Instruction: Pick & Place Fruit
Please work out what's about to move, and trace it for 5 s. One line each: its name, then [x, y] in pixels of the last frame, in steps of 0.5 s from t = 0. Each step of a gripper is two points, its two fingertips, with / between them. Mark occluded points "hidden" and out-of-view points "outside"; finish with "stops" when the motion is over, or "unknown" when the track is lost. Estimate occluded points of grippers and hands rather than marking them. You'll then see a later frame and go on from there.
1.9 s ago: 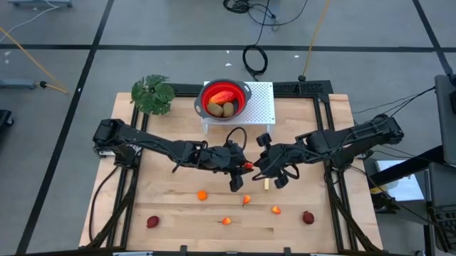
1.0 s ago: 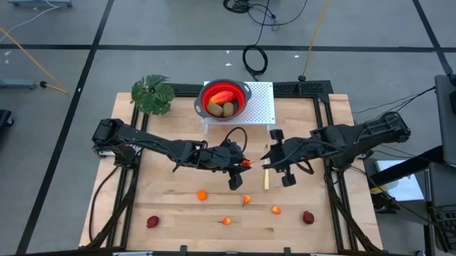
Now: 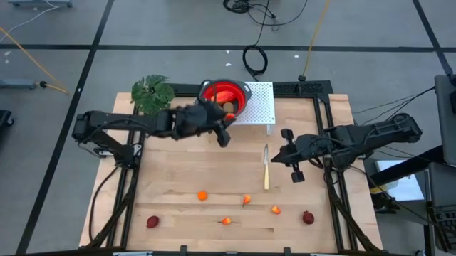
small red-orange pepper: [229, 117] [223, 99] [222, 97] [224, 98] [226, 99] [224, 100] stops
robot's left gripper: [233, 113]/[236, 117] [229, 96]/[231, 100] [224, 96]/[226, 99] [229, 100]/[231, 104] [229, 100]/[232, 103] [228, 101]/[231, 104] [228, 101]/[232, 105] [226, 93]/[231, 98] [223, 103]/[227, 108] [221, 135]/[224, 140] [216, 159]/[220, 163]
robot's right gripper: [272, 160]/[272, 160] [264, 148]/[264, 148] [265, 139]/[265, 139] [277, 138]/[277, 138] [285, 139]/[285, 139] [285, 139]/[285, 139] [285, 139]/[285, 139] [285, 139]/[285, 139] [289, 139]/[289, 139] [292, 140]/[292, 140] [295, 144]/[295, 144]

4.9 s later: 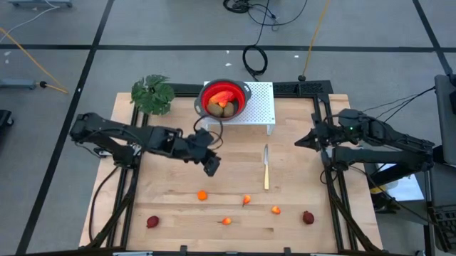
robot's left gripper: [217, 154]/[221, 158] [215, 177]/[219, 181] [214, 186]/[218, 191] [208, 184]/[212, 188] [205, 184]/[211, 191] [196, 184]/[206, 194] [198, 185]/[208, 195] [195, 191]/[205, 200] [194, 192]/[205, 200] [197, 192]/[205, 198] [199, 193]/[205, 198]

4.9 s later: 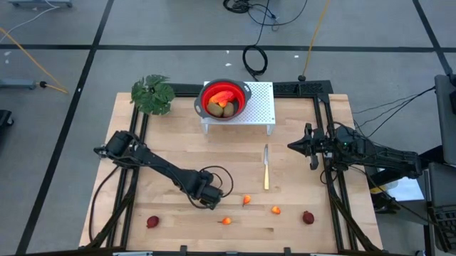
small orange: hidden [227, 188] [233, 187] [217, 199] [206, 208] [193, 195] [180, 184] [188, 182] [234, 183] [236, 157] [239, 132]
robot's left gripper: [198, 193]/[204, 198] [221, 188]/[225, 195] [242, 183]/[240, 192] [231, 194]/[223, 206] [214, 206]/[204, 217] [205, 199]/[195, 212] [184, 178]/[174, 192] [176, 173]/[166, 188] [240, 178]/[235, 190] [239, 152]/[242, 161] [240, 128]/[244, 135]

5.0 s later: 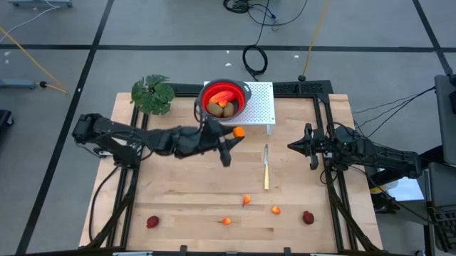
small orange: [239, 132] [235, 110] [231, 105] [227, 105] [224, 105] [223, 106] [224, 107] [225, 108] stops
robot's left gripper: [240, 128]/[244, 135] [237, 106]/[241, 113] [230, 95]/[234, 101] [227, 101]/[230, 108] [225, 101]/[228, 108] [223, 103]/[226, 110] [226, 103]/[229, 110] [226, 104]/[230, 113] [222, 93]/[227, 104] [210, 112]/[214, 118] [198, 159]/[200, 161]

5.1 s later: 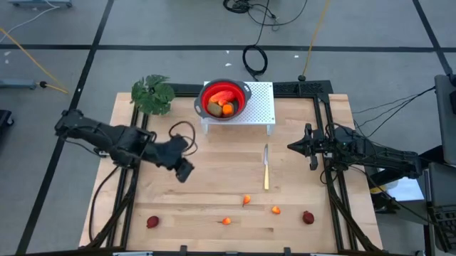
robot's left gripper: [193, 165]/[195, 167] [175, 187]/[175, 188] [161, 204]/[161, 205] [153, 210]/[155, 217] [144, 210]/[155, 227] [144, 212]/[155, 228] [141, 212]/[153, 228] [145, 216]/[157, 232] [145, 214]/[156, 230] [146, 215]/[155, 230] [148, 217]/[153, 226]

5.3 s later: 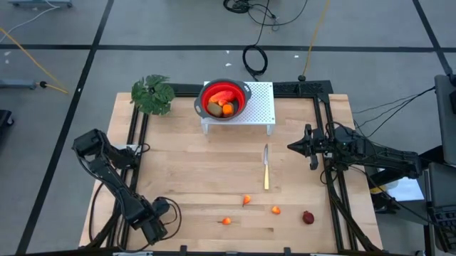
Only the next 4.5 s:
dark red fruit: hidden [175, 195] [180, 174] [192, 158] [197, 152] [198, 151] [200, 151] [202, 147] [216, 152] [226, 128]
robot's left gripper: [149, 218]/[153, 225] [171, 202]/[175, 209] [182, 171]/[187, 176] [195, 159]/[197, 157] [201, 153]/[201, 149] [203, 152]/[206, 156] [203, 145]/[206, 156] [205, 140]/[208, 152] [219, 147]/[221, 157] [228, 124]/[232, 132]

